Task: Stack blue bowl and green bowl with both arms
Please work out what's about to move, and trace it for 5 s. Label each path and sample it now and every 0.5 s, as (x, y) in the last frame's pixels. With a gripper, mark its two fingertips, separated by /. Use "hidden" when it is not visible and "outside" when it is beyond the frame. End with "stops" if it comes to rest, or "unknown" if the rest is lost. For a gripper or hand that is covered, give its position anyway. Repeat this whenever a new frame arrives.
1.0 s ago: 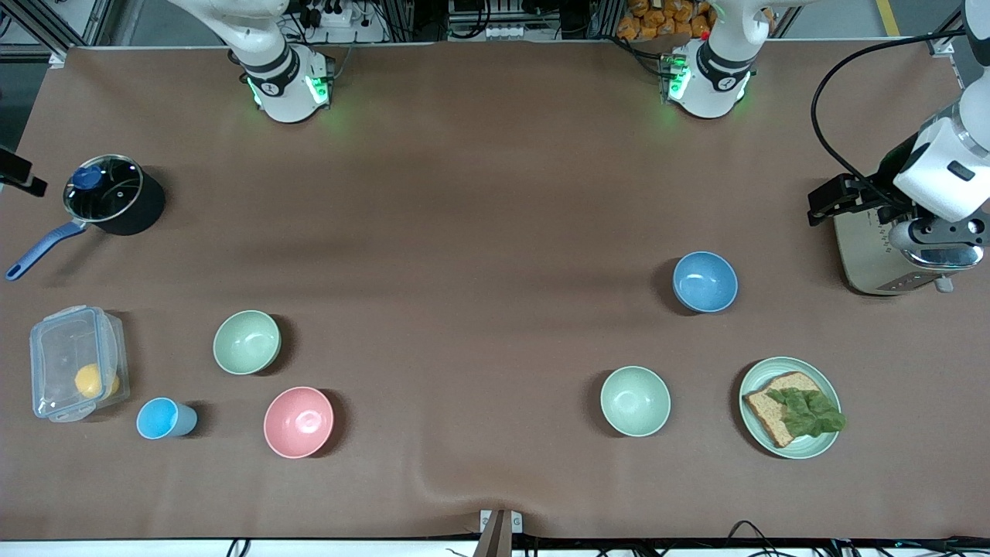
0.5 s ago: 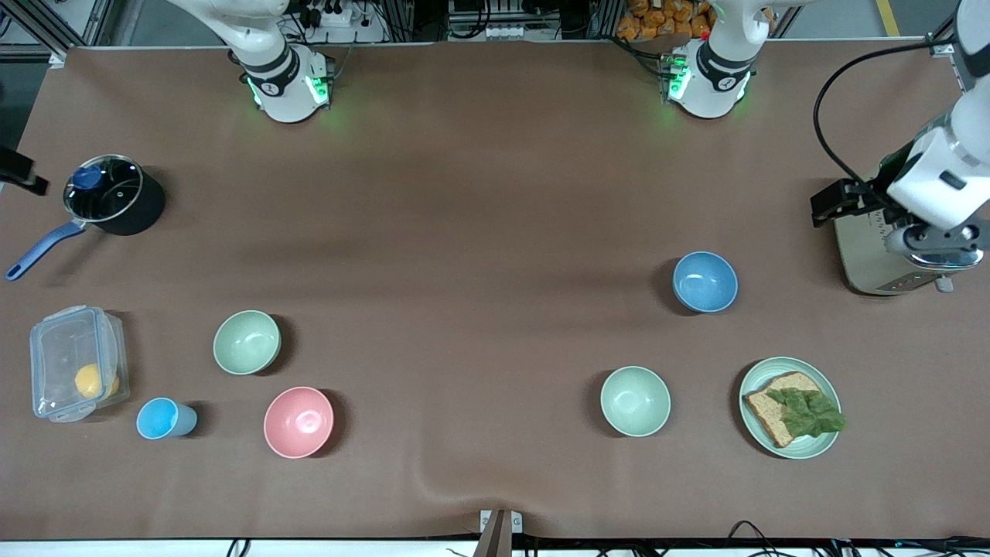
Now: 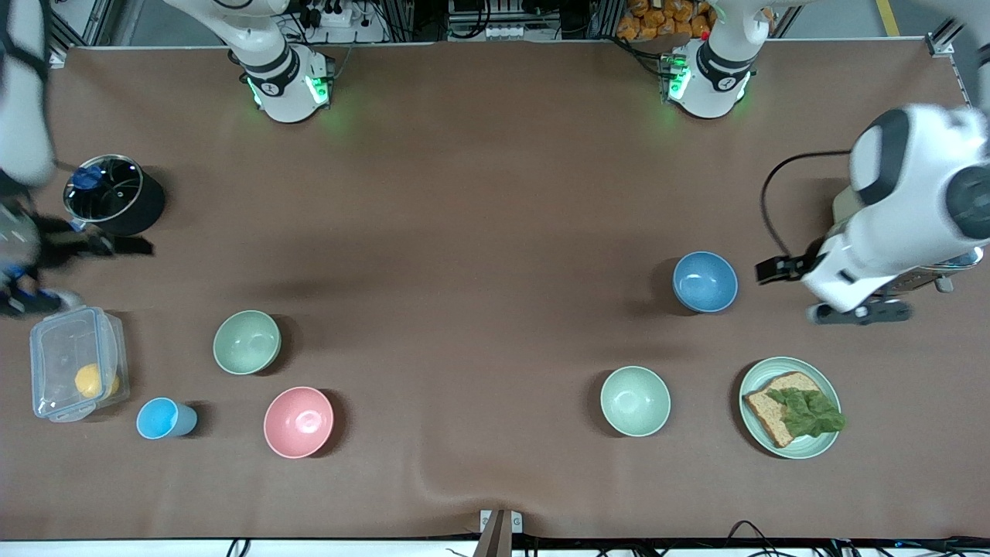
green bowl: (246, 342) (246, 342) (246, 342) (252, 339) (264, 335) (319, 323) (422, 304) (460, 300) stops
blue bowl: (705, 282) (705, 282) (705, 282) (701, 284) (692, 294) (671, 290) (623, 282) (578, 273) (539, 279) (491, 291) (464, 288)
robot's left gripper: (762, 282)/(814, 279) (727, 293)/(768, 290) (715, 290)/(754, 287) (719, 289)/(729, 288) (720, 298)/(722, 298) (701, 291)/(704, 291) (651, 279)/(653, 279) (608, 267)/(611, 267) (569, 273)/(571, 272) (517, 286)/(520, 285) (492, 286)/(494, 286)
robot's right gripper: (100, 253)/(151, 250) (168, 326)/(210, 325) (207, 334)/(244, 333) (233, 337)/(244, 337) (238, 337)/(241, 337) (299, 328)/(301, 327) (401, 305)/(404, 304) (435, 295)/(439, 296) (401, 297)/(428, 302) (359, 306)/(384, 338) (394, 308)/(411, 344)

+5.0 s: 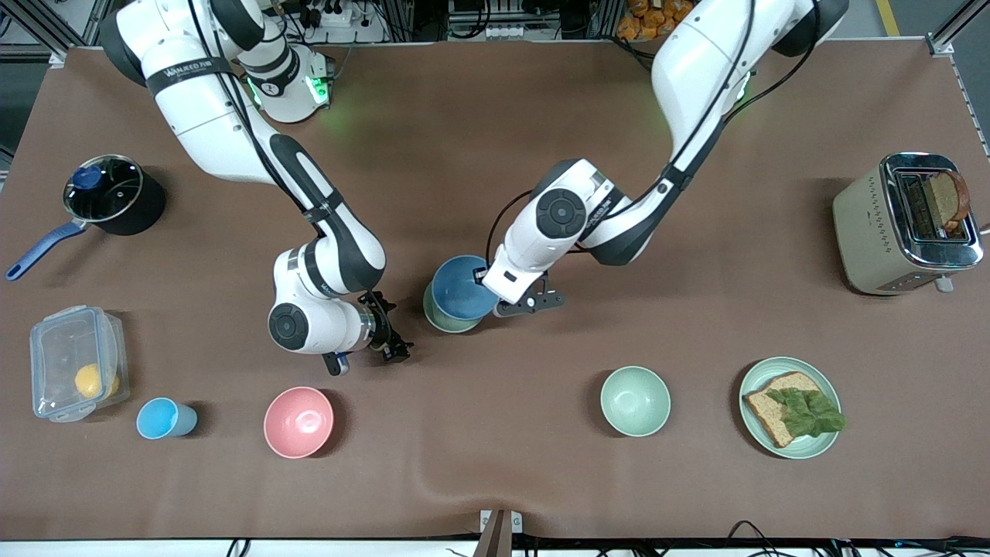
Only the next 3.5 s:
robot's left gripper: (492, 286)/(495, 285) (484, 292)/(486, 291) (479, 297)/(482, 297) (473, 299)/(485, 297) (459, 303)/(499, 298) (528, 310)/(573, 296) (650, 292)/(703, 275) (759, 258)/(821, 244)
robot's right gripper: (394, 308)/(411, 344) (404, 304)/(420, 340) (403, 304)/(419, 340) (401, 305)/(416, 341) (382, 305)/(403, 339) (301, 313)/(336, 338) (165, 274)/(217, 280) (57, 218)/(120, 213)

